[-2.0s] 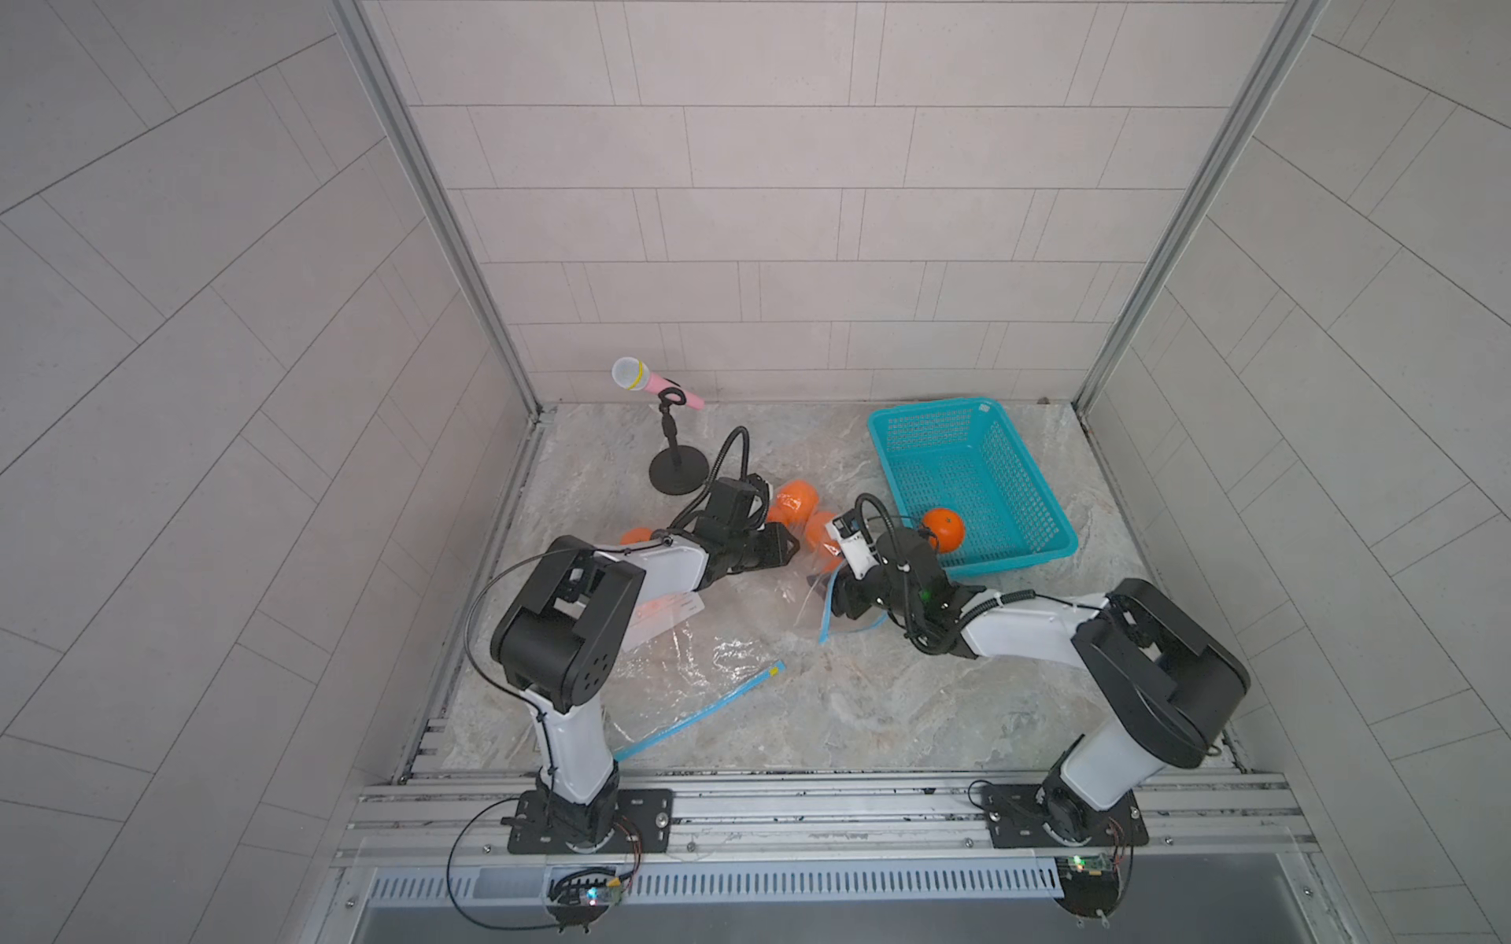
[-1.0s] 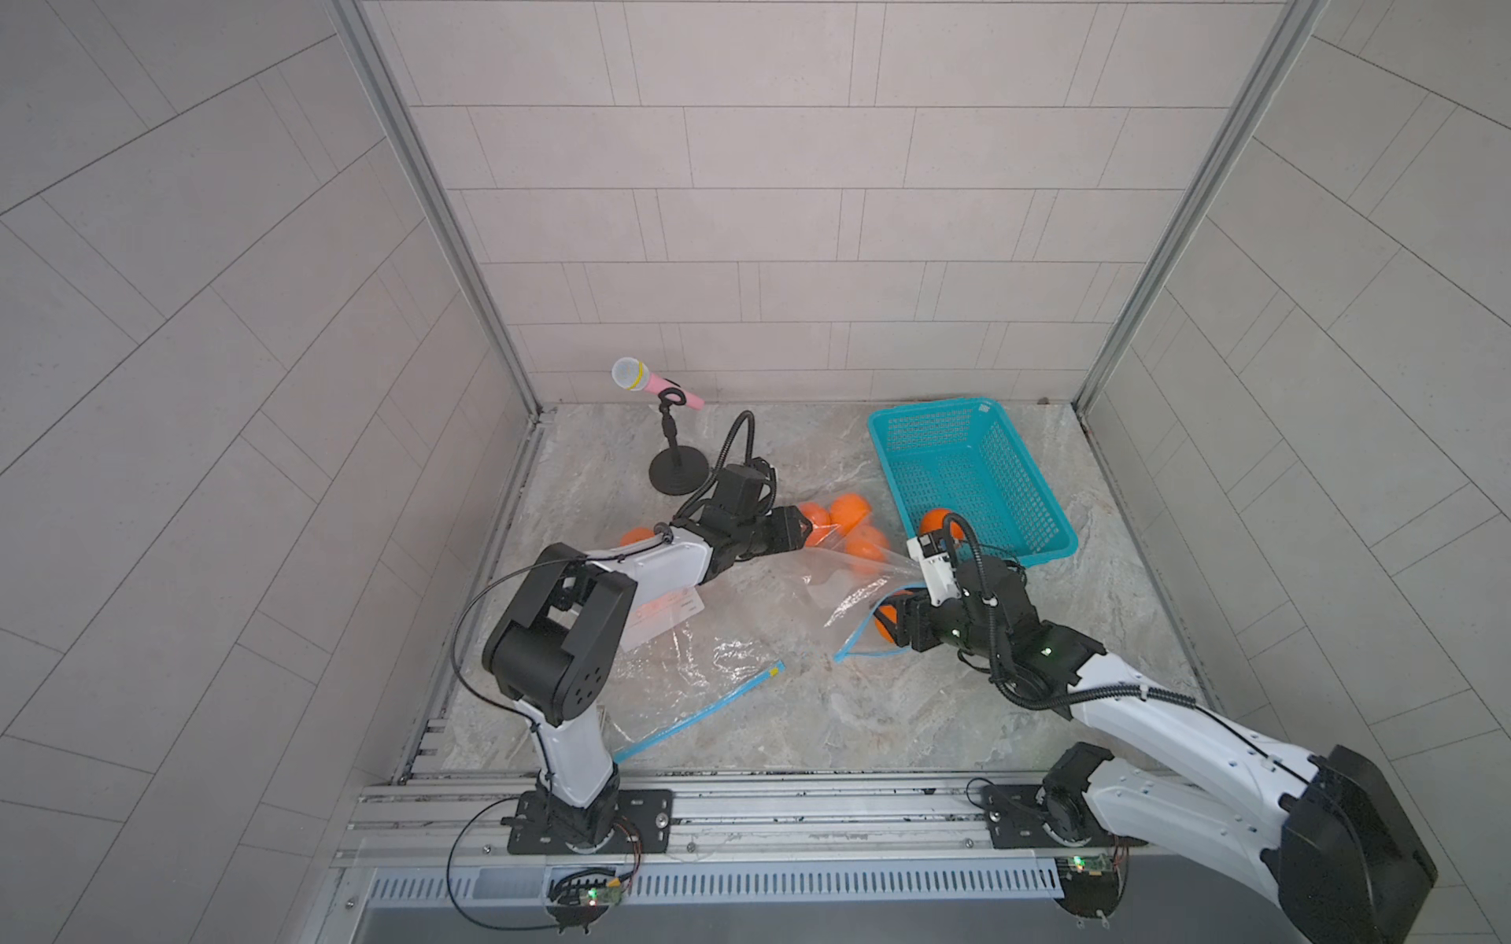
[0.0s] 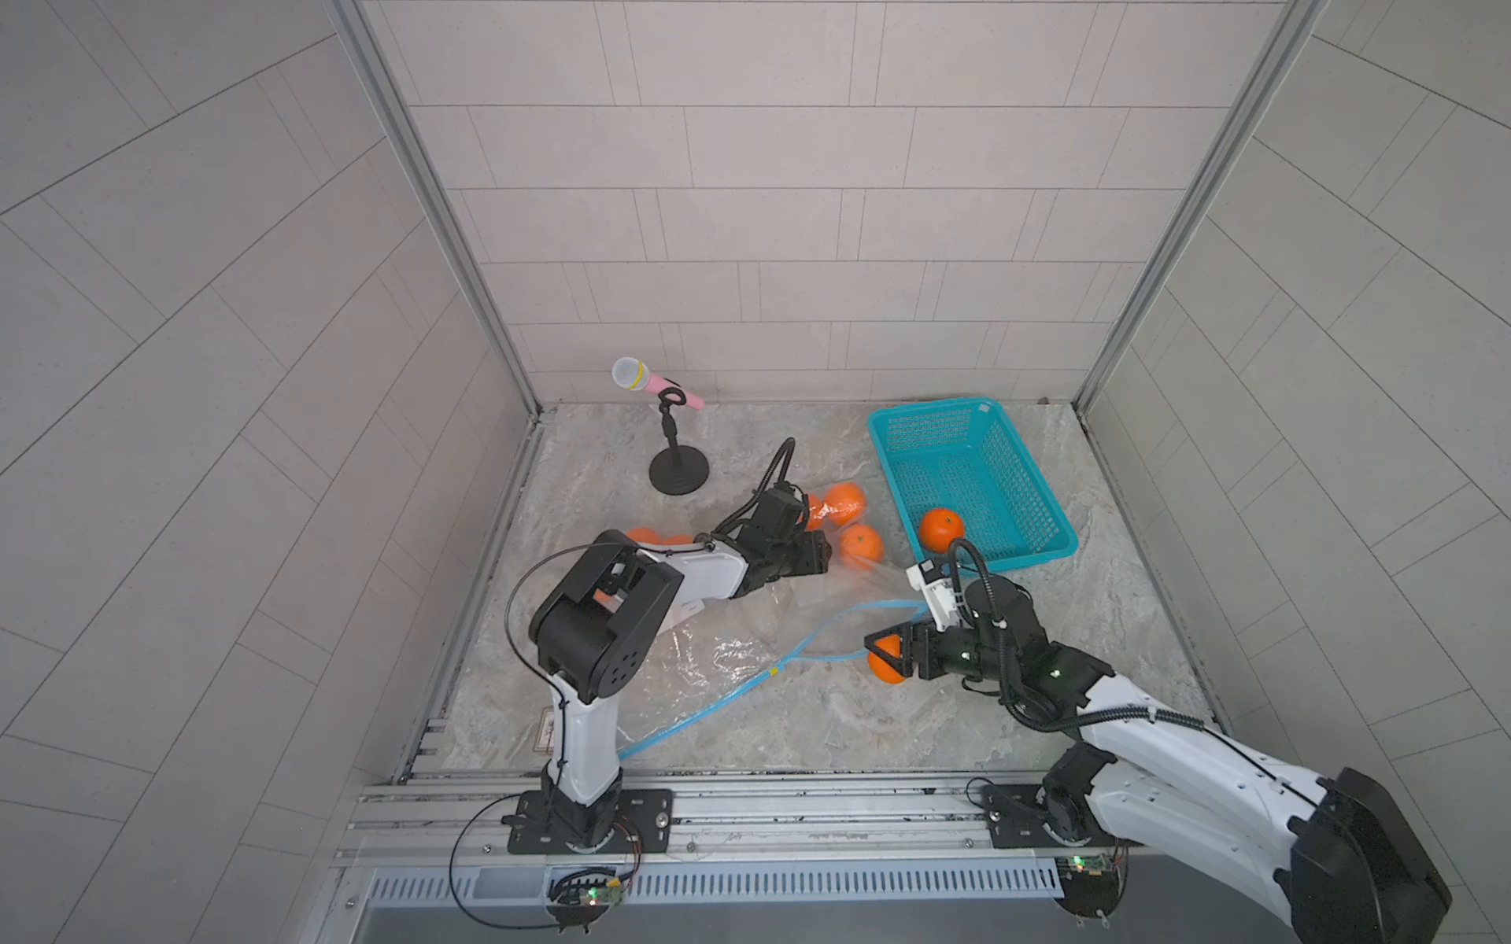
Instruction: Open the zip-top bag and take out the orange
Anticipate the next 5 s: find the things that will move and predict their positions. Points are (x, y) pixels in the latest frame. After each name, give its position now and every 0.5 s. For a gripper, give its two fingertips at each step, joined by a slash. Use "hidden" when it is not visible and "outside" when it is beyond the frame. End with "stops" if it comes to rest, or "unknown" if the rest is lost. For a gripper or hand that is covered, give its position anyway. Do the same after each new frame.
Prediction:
orange: (890, 658) (939, 584) (992, 510) (999, 529) (996, 535) (994, 538) hidden hidden hidden (985, 514) (985, 514)
left gripper: (829, 559)/(829, 545) (808, 517)/(809, 503) (899, 519)/(902, 503) (916, 536)/(918, 522) (910, 540)/(913, 526) (890, 531)/(892, 517) (850, 503)/(850, 489) (858, 512)/(858, 499) (865, 521)/(867, 509) stops
right gripper: (866, 642)/(892, 628) (915, 568)/(935, 556) (966, 496)/(982, 474) (975, 517)/(989, 493) (969, 520)/(983, 496) (954, 524)/(969, 501) (925, 529)/(942, 507) (902, 572)/(919, 550) (878, 616)/(897, 593) (858, 654)/(877, 630) (854, 666)/(873, 640)

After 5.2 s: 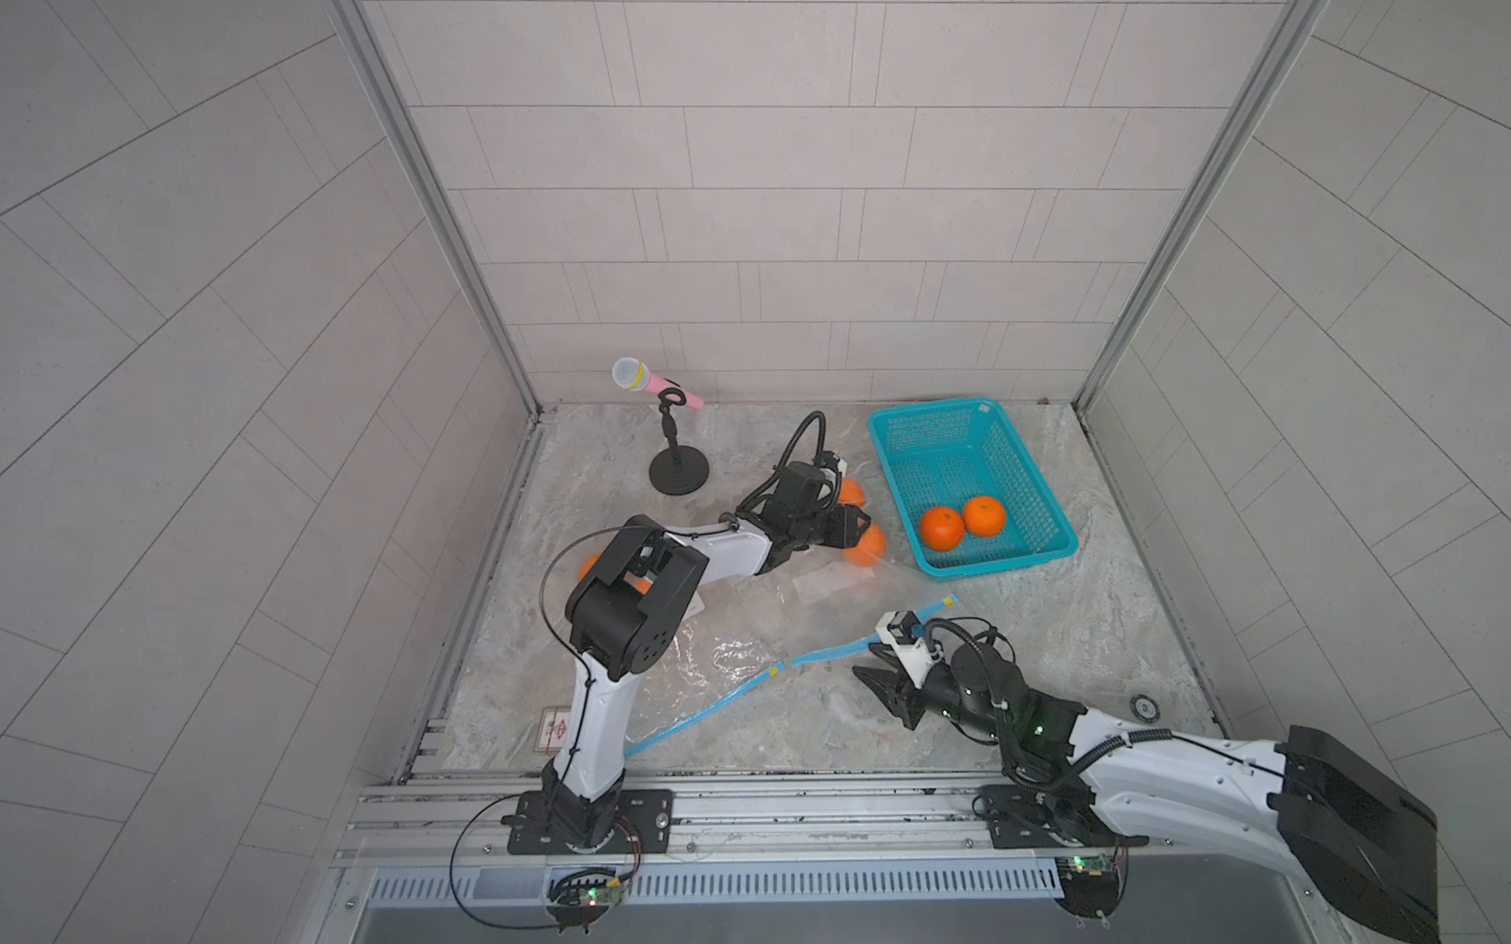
clear zip-top bag with blue seal: (852, 578) (850, 576) (847, 574) (844, 573) (839, 572) (836, 572) (833, 574) (827, 575) (822, 576) (814, 567) (805, 555)
left gripper: (866, 529)/(869, 517) (862, 531)/(866, 519) (858, 533)/(863, 521) (857, 533)/(860, 522) (853, 535)/(855, 523) (850, 536)/(852, 524) (846, 540)/(848, 528) (835, 549)/(837, 538) (824, 559)/(826, 548) (837, 530)/(839, 519) (846, 507)/(848, 495)
right gripper: (852, 670)/(871, 644) (857, 651)/(881, 632) (857, 645)/(879, 626) (856, 635)/(877, 617) (848, 619)/(872, 604) (842, 614)/(868, 599) (841, 611)/(866, 596) (841, 599)/(864, 583) (841, 588)/(862, 569) (834, 580)/(857, 560) (827, 567)/(850, 546)

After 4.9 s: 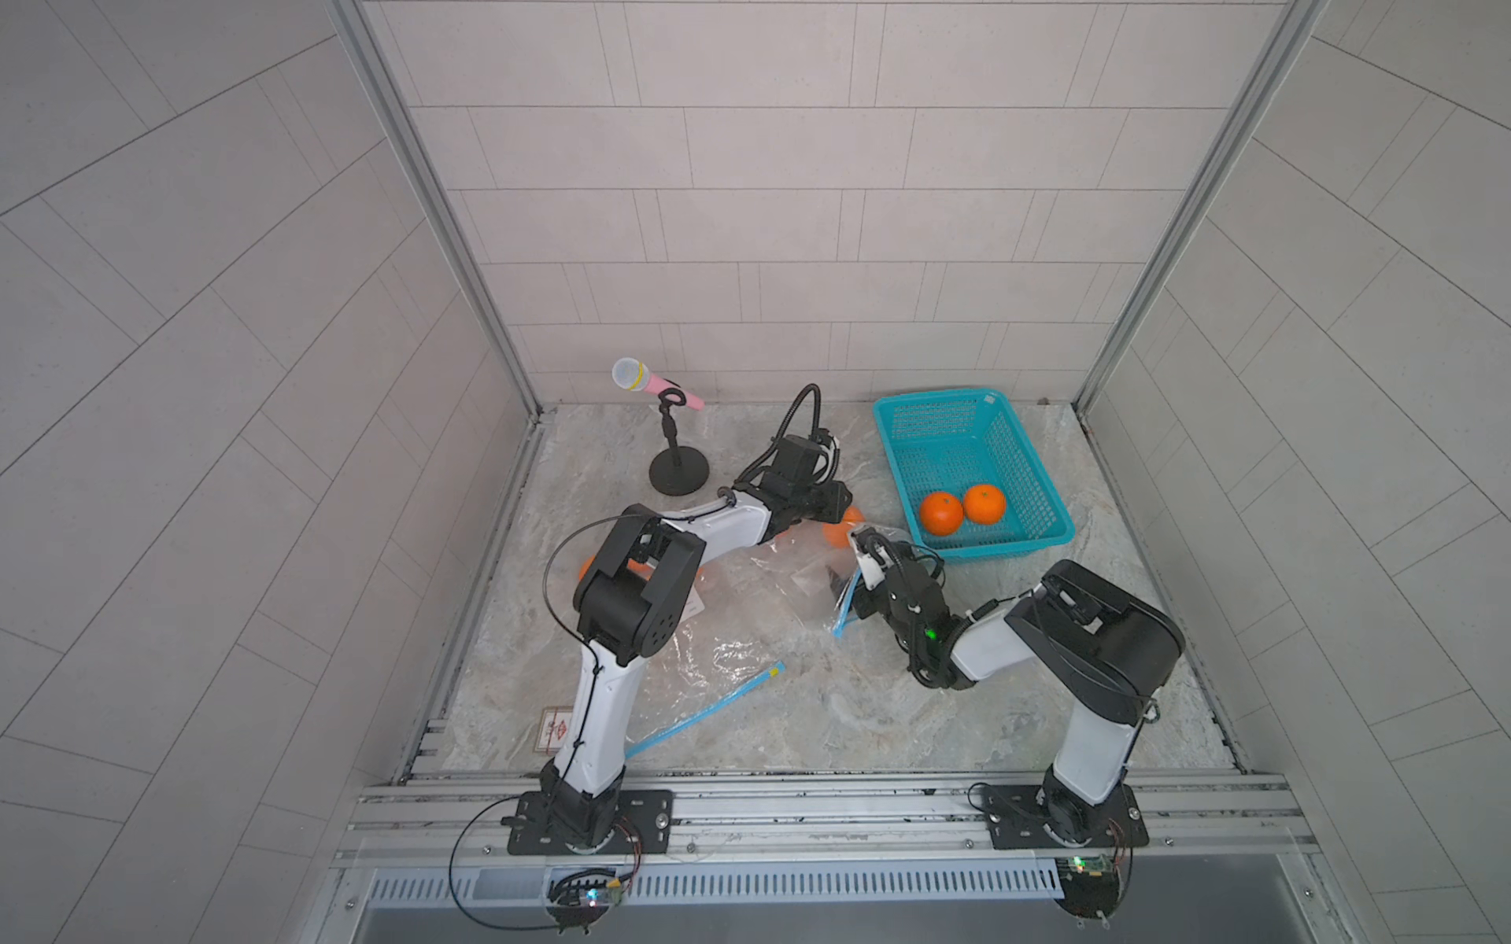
clear zip-top bag with blue seal: (807, 559) (798, 540) (798, 540) (805, 552) (803, 554) (809, 558) (823, 574) (824, 586) (822, 590) (835, 587) (840, 588)
orange: (845, 526) (834, 526) (836, 526) (845, 546) (842, 549) (849, 556) (866, 589) (859, 612) (857, 622) (875, 628) (885, 634)
orange: hidden hidden hidden hidden hidden hidden (833, 517) (832, 519) (827, 525) (852, 532) (858, 536)
left gripper: (848, 507)/(850, 496) (840, 505)/(843, 494) (838, 512)/(841, 500) (842, 524)/(844, 512) (839, 530)/(841, 518) (847, 534)/(849, 522) (860, 543)/(863, 531) (858, 551)/(860, 539) stops
right gripper: (829, 573)/(852, 552) (819, 545)/(843, 524) (822, 545)/(845, 524) (830, 564)/(855, 543) (827, 567)/(852, 545) (832, 573)/(857, 551) (845, 598)/(871, 581) (840, 625)/(867, 605) (842, 640)/(868, 615) (855, 642)/(890, 625) (860, 646)/(897, 629)

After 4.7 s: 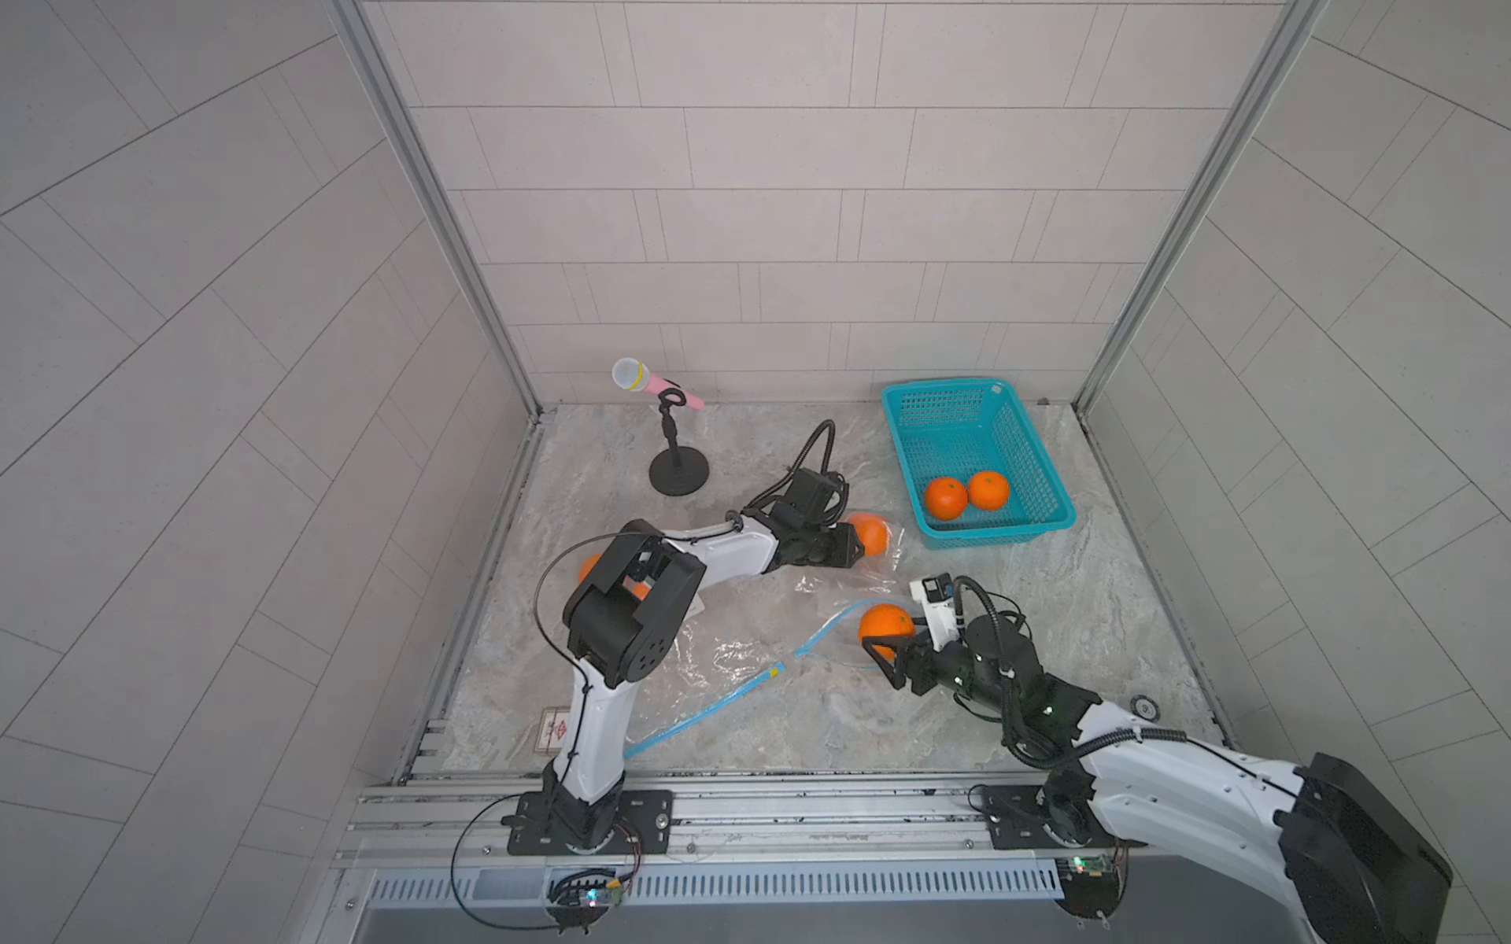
orange: (885, 630) (885, 637) (874, 630) (861, 638) (856, 640) (863, 639) (888, 627) (883, 627) (871, 633) (864, 636) (880, 623)
left gripper: (859, 555)/(859, 543) (843, 550)/(845, 536) (857, 583)/(862, 569) (855, 594)/(858, 580) (855, 596)/(857, 582) (856, 592)/(859, 578) (855, 586)/(860, 572) (861, 596)/(866, 582) stops
right gripper: (862, 642)/(902, 630) (859, 649)/(892, 628) (850, 649)/(883, 625) (839, 656)/(874, 633) (836, 660)/(871, 637) (843, 660)/(881, 639) (865, 642)/(904, 624) (861, 643)/(897, 623) (850, 652)/(884, 628) (843, 653)/(875, 630) (858, 635)/(891, 616)

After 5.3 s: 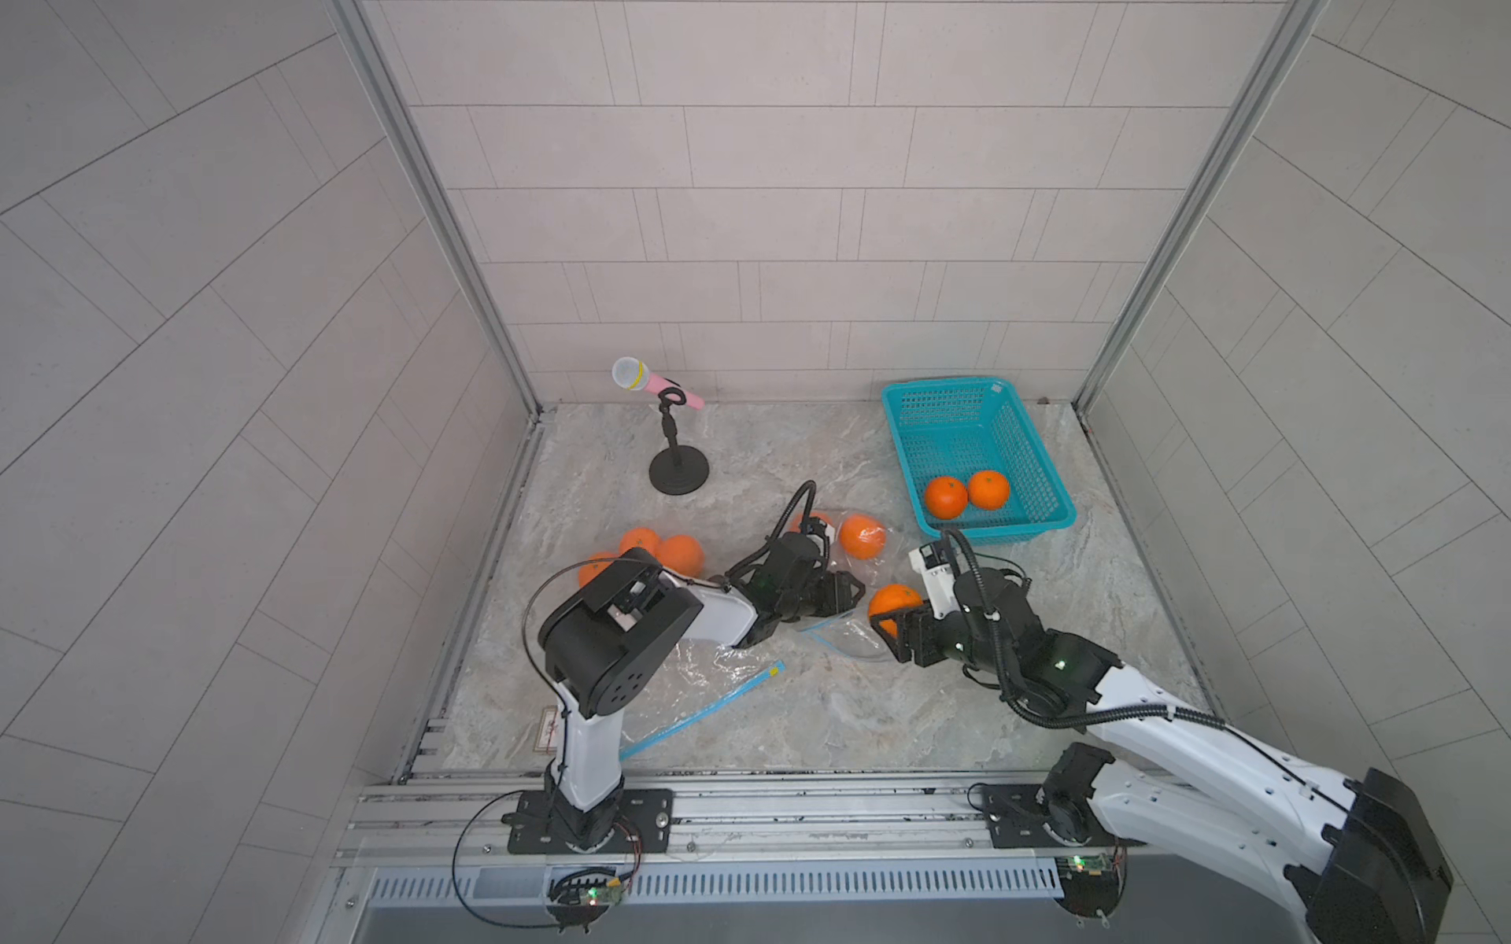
clear zip-top bag with blue seal: (855, 585) (857, 586) (859, 588) (859, 588) (859, 588) (859, 588) (852, 585) (838, 584) (827, 589) (828, 598) (827, 606)
orange: (895, 611) (920, 556) (944, 500) (946, 507) (948, 514) stops
left gripper: (859, 595)/(864, 583) (877, 557)/(881, 544) (895, 519)/(897, 505) (876, 517)/(879, 503) (857, 515)/(860, 501) (836, 516)/(837, 503) (820, 517)/(820, 505) (807, 519)/(808, 506) (798, 519)/(800, 505) stops
right gripper: (871, 621)/(907, 604) (901, 555)/(927, 536) (930, 489)/(947, 467) (928, 495)/(944, 474) (926, 502)/(941, 481) (893, 582)/(916, 566) (859, 636)/(889, 623) (847, 642)/(874, 625) (844, 650)/(866, 630) (843, 649)/(867, 633) (843, 632)/(870, 623)

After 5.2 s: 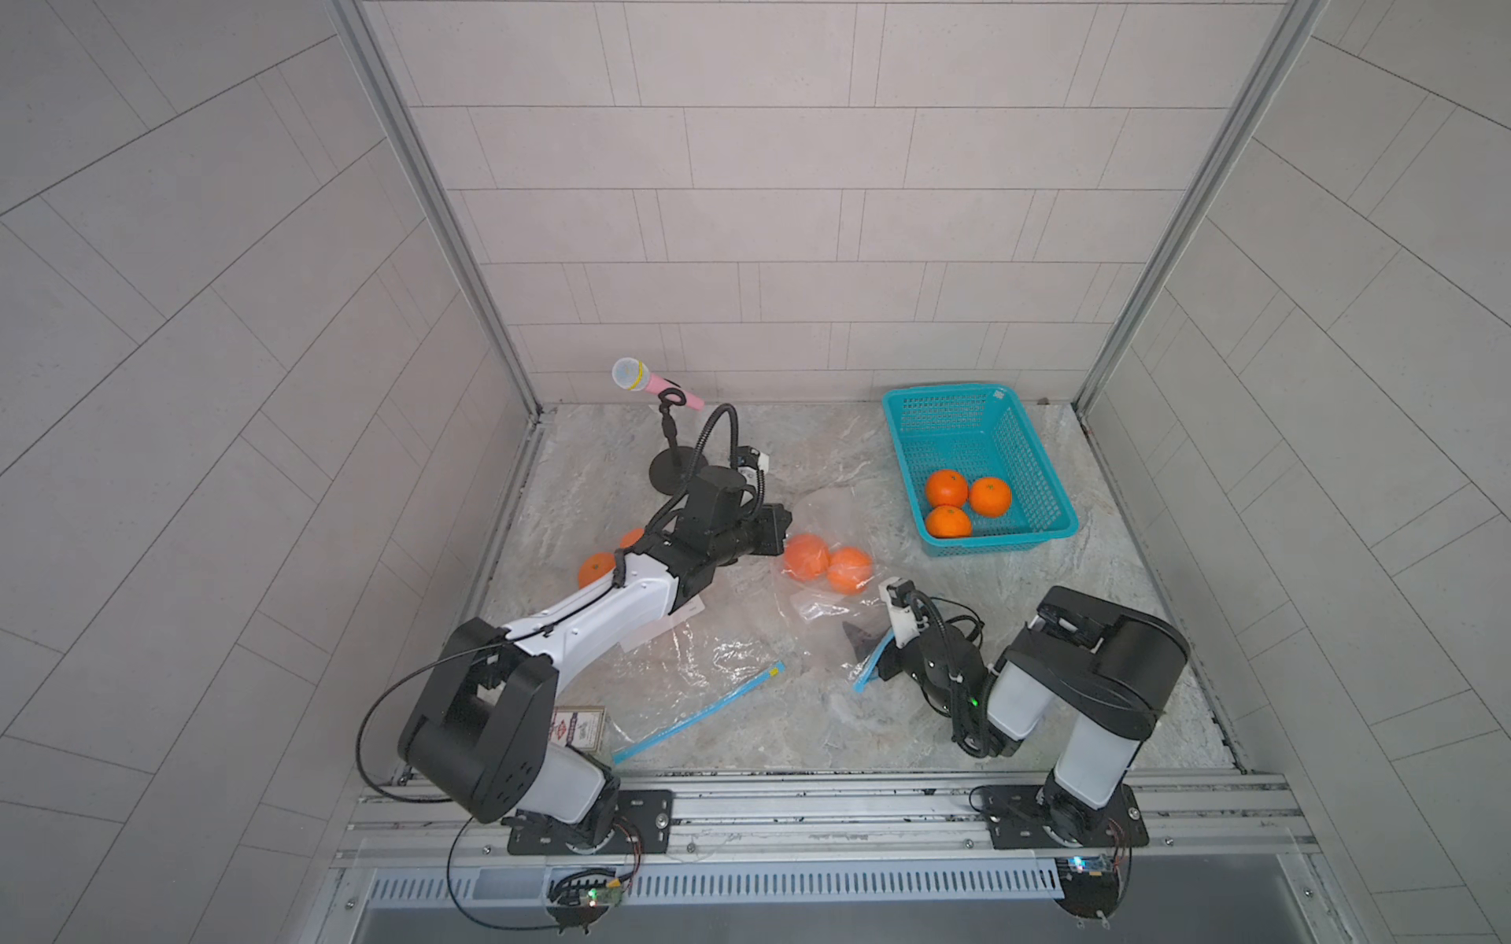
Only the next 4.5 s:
clear zip-top bag with blue seal: (826, 609) (821, 609) (818, 605) (813, 597) (807, 588) (806, 585) (823, 596) (843, 613) (842, 627) (842, 632)
orange: (848, 569) (839, 569) (834, 565) (835, 560) (839, 557) (844, 558) (863, 579) (896, 606) (898, 621) (899, 625)
orange: (805, 557) (793, 572) (784, 575) (780, 576) (778, 580) (777, 584) (780, 592) (797, 600) stops
left gripper: (789, 526)/(791, 512) (778, 550)/(781, 536) (808, 548)/(812, 534) (829, 544)/(833, 530) (826, 549)/(829, 537) (823, 554)/(826, 541) (822, 560)/(827, 545) (826, 561)/(830, 547) (817, 533)/(822, 517) (782, 587)/(785, 572)
right gripper: (843, 625)/(871, 618) (839, 617)/(866, 605) (834, 605)/(860, 591) (830, 592)/(855, 576) (829, 581)/(852, 561) (831, 577)/(853, 556) (847, 595)/(870, 574) (877, 618)/(901, 601) (875, 632)/(903, 616) (875, 637)/(904, 620)

